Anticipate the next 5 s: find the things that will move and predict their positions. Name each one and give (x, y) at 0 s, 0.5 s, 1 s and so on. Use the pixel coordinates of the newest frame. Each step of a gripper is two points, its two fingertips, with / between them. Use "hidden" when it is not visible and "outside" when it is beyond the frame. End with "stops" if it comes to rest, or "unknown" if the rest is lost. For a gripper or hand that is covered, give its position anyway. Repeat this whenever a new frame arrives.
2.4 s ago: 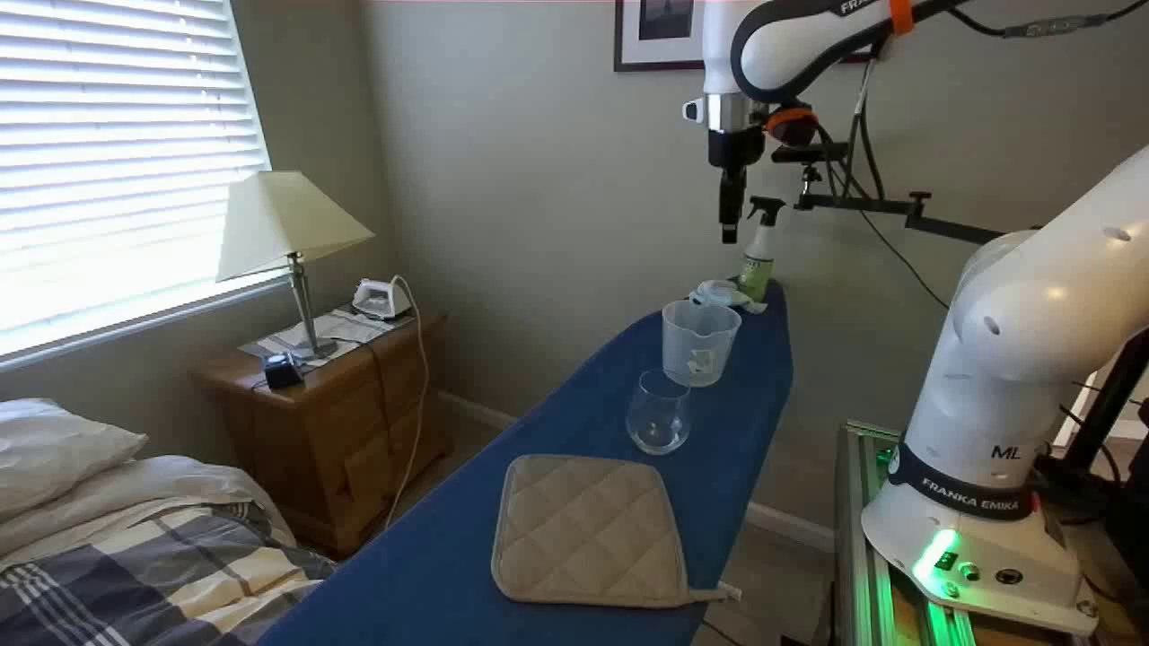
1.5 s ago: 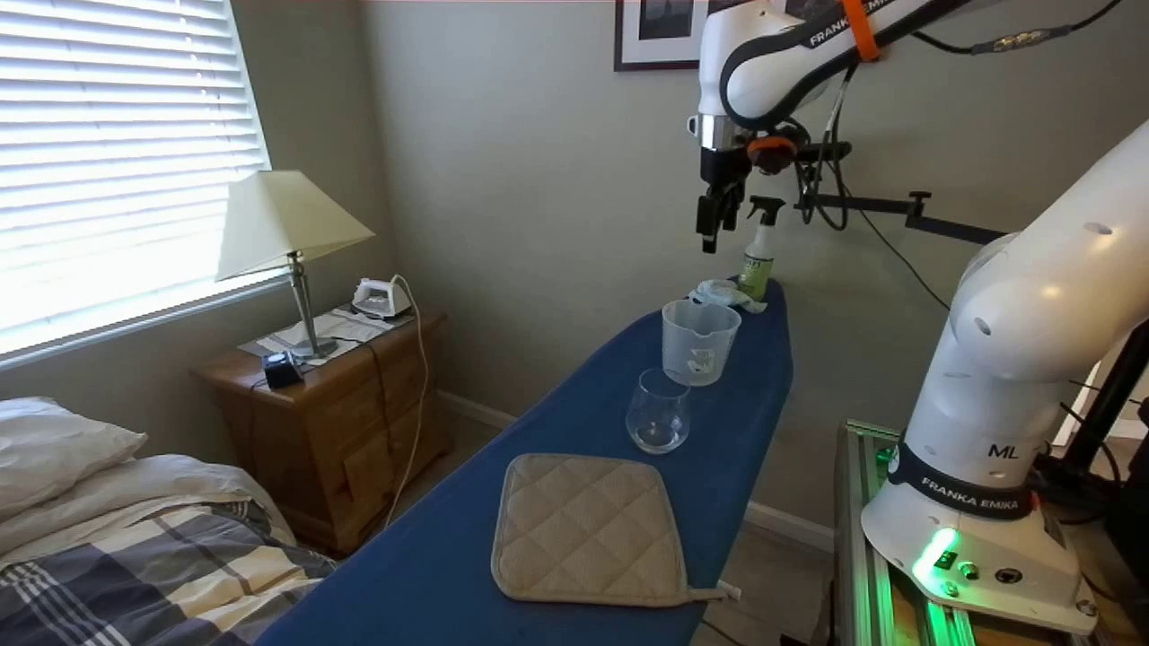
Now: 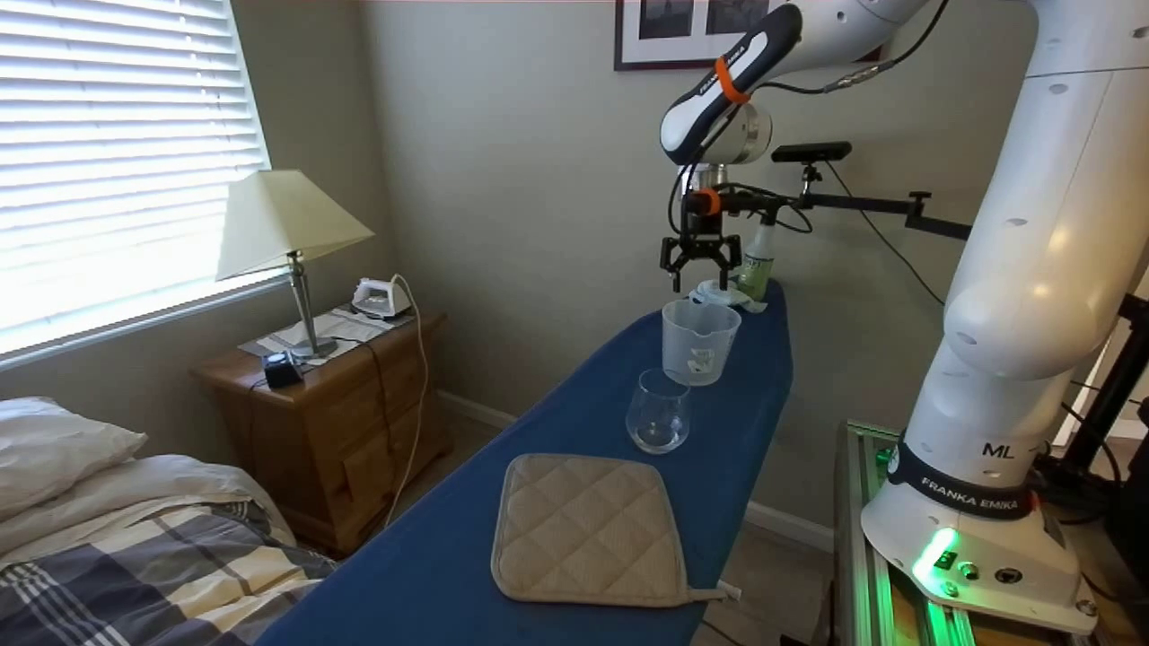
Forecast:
gripper: (724, 289)/(681, 292) (726, 301)/(682, 305) (718, 309)/(674, 310) (708, 311)/(671, 311) (712, 312)/(668, 311) (707, 317)/(675, 317) (696, 320)/(685, 319) (705, 318)/(677, 318) stops

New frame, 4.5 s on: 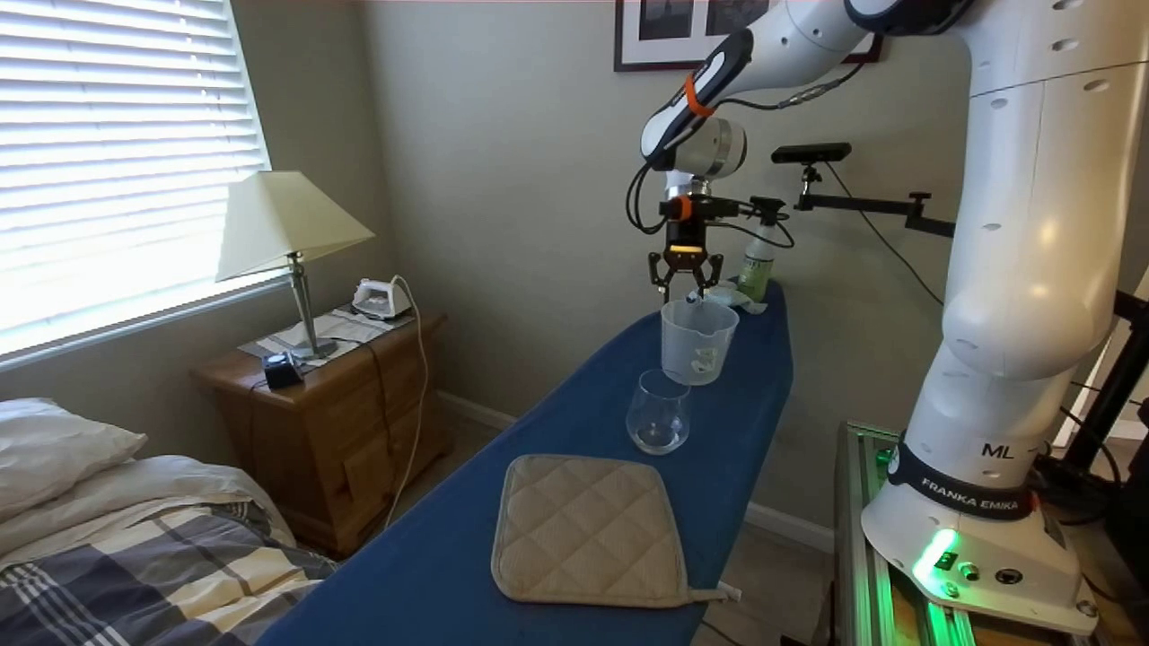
translucent plastic measuring cup: (697, 337) (697, 337) (700, 337) (700, 337) (697, 335) (692, 333) (691, 332) (678, 328) (670, 326) (662, 325) (653, 325)
gripper: (702, 308)/(670, 307) (704, 311)/(670, 311) (695, 314)/(680, 314) (695, 315)/(680, 314) (688, 309)/(674, 309) (684, 306)/(669, 306) (684, 307)/(669, 307) (664, 300)/(649, 299) (654, 291)/(639, 291) (644, 291)/(630, 290) (644, 292)/(630, 292)

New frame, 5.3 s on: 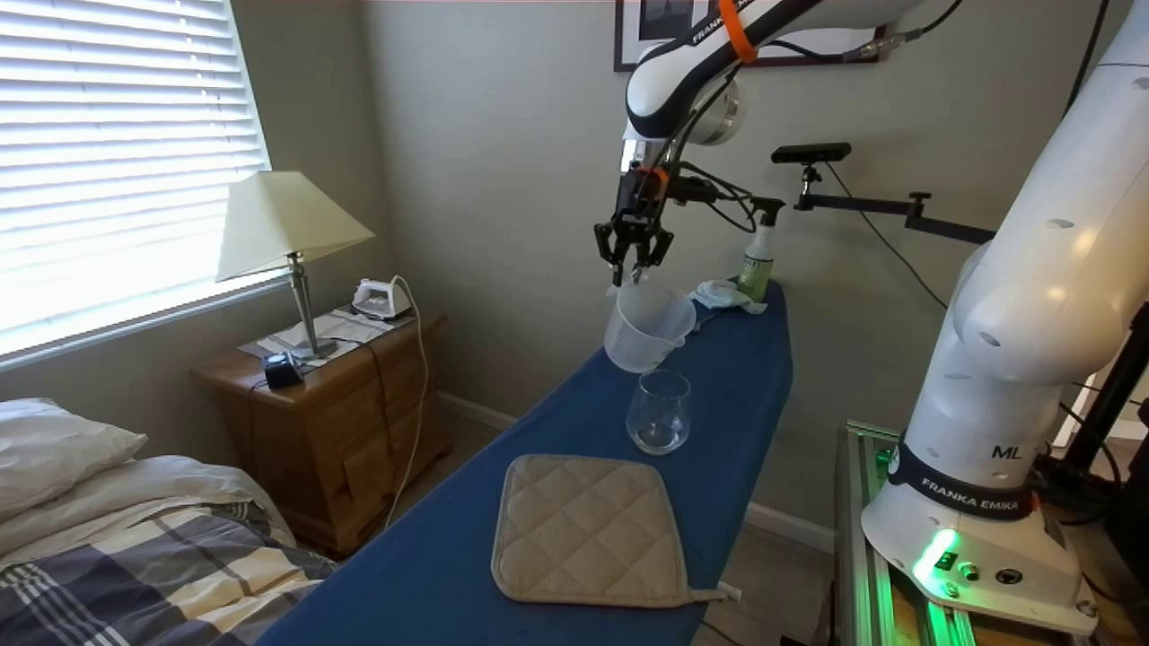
translucent plastic measuring cup: (648, 325) (639, 325) (629, 325) (627, 325) (624, 323) (625, 322) (628, 320) (626, 317) (615, 313) stops
gripper: (633, 286)/(619, 285) (622, 287)/(607, 286) (616, 284)/(600, 283) (613, 280)/(598, 279) (612, 278)/(597, 277) (613, 277)/(598, 276) (615, 274)/(600, 273) (616, 271)/(601, 270) (602, 263)/(588, 262) stops

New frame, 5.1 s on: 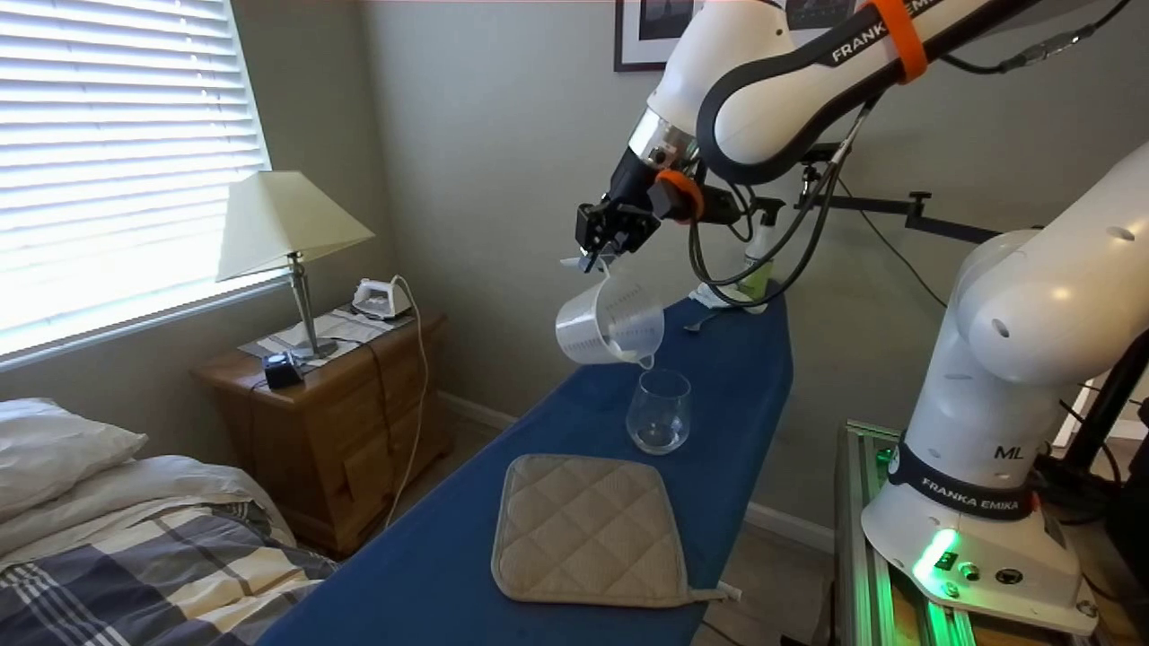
translucent plastic measuring cup: (609, 318) (609, 315) (610, 304) (609, 300) (604, 293) (599, 288) (594, 284) (593, 280) (604, 281) (606, 276) (605, 269)
gripper: (597, 268)/(583, 268) (596, 264)/(583, 265) (599, 252)/(585, 252) (597, 246)/(584, 247) (593, 241)/(579, 242) (585, 233)/(572, 234) (581, 228)/(568, 229) (583, 225)/(570, 227) (592, 226)/(579, 229) (595, 219)/(582, 222) (595, 211)/(582, 214)

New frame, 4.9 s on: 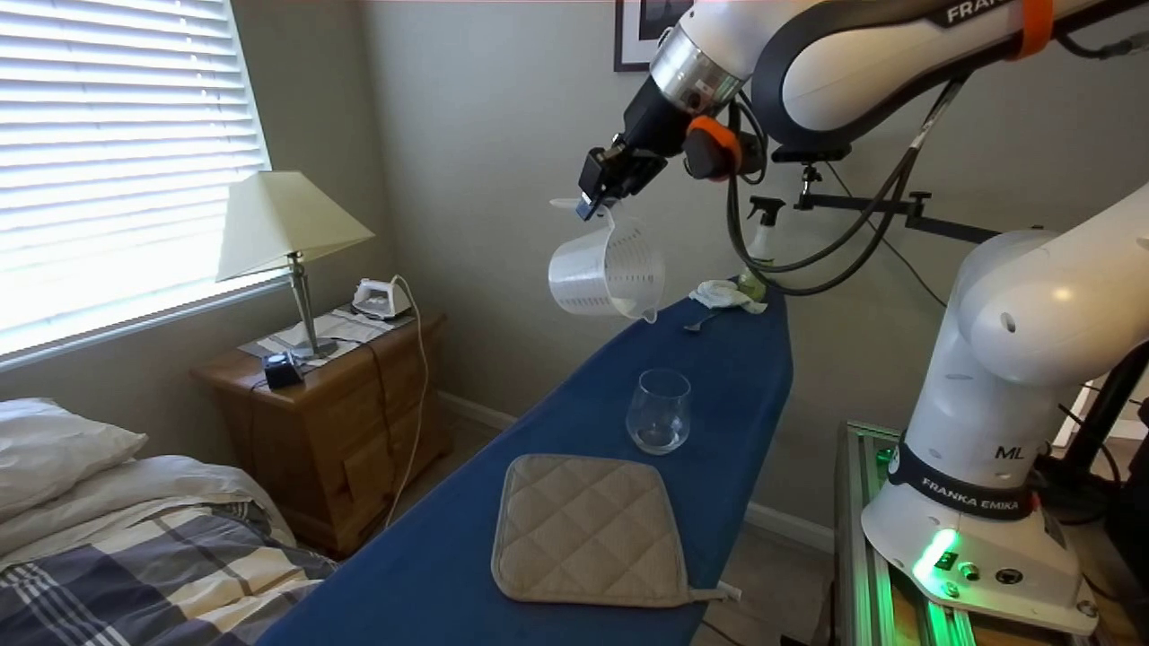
translucent plastic measuring cup: (605, 269) (606, 271) (605, 273) (603, 272) (603, 266) (603, 260) (603, 255) (603, 250) (603, 245) stops
gripper: (595, 212)/(582, 215) (595, 213)/(583, 216) (594, 214)/(581, 217) (593, 215)/(580, 218) (591, 208)/(579, 211) (593, 199)/(580, 202) (595, 192)/(583, 196) (596, 185)/(584, 189) (596, 181)/(584, 185) stops

